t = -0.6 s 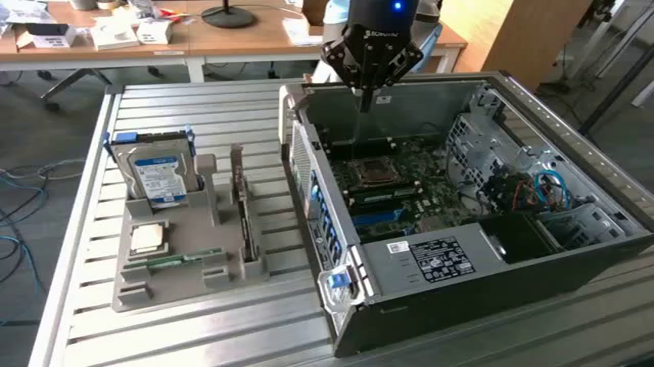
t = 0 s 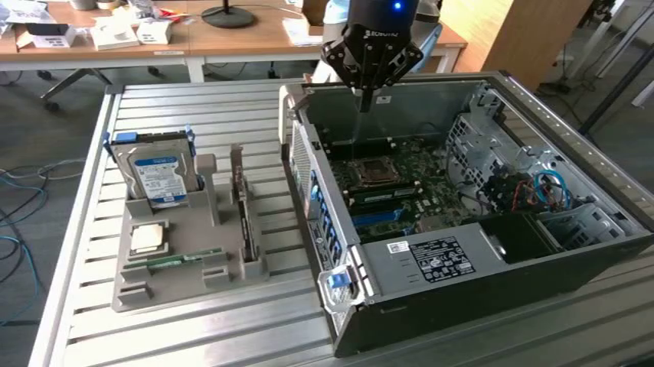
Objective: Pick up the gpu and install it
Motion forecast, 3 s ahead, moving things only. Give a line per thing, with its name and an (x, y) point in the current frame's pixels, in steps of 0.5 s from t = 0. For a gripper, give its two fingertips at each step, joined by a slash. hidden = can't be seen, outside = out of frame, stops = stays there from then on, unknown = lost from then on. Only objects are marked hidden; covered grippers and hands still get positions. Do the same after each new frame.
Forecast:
gripper: (361, 108)/(361, 108) (360, 108)/(360, 108) (357, 108)/(357, 108) (353, 109)/(353, 109) (348, 109)/(348, 109) (342, 110)/(342, 110) (334, 110)/(334, 110)

